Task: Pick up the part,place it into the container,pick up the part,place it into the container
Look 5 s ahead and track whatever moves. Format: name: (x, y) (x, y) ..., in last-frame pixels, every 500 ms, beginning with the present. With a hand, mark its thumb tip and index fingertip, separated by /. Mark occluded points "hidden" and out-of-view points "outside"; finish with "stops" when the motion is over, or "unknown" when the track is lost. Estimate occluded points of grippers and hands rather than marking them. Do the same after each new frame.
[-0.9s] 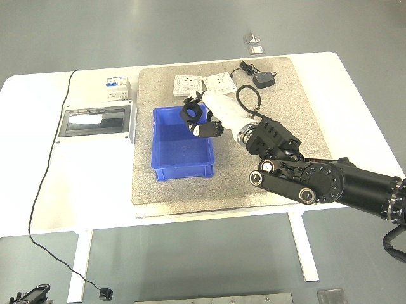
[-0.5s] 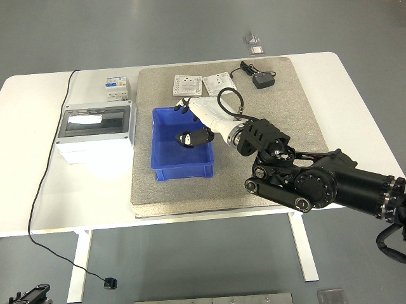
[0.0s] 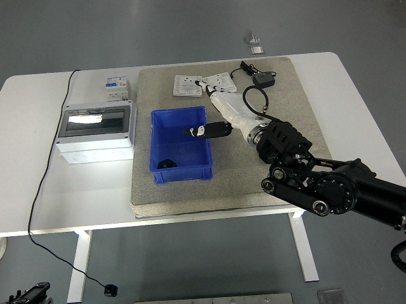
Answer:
black hex nut: hidden (270, 152) (270, 152) (270, 151) (269, 150) (265, 125) (213, 115) (187, 127) (169, 129) (162, 126) (162, 126)
white and black robot hand: (183, 132)/(195, 82) (290, 143)/(314, 105) (272, 162)/(285, 122) (269, 164)/(275, 135) (269, 163)/(269, 137) (263, 138)/(265, 111) (214, 130)/(211, 100) (191, 140)/(185, 110) (180, 137)/(183, 97) (212, 121)/(223, 85) (264, 143)/(257, 134)

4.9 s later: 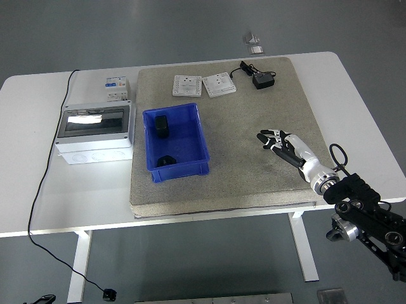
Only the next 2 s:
white and black robot hand: (264, 146)/(258, 135) (263, 131)/(254, 129) (278, 117)/(266, 111) (291, 104)/(276, 99) (292, 94)/(277, 105)

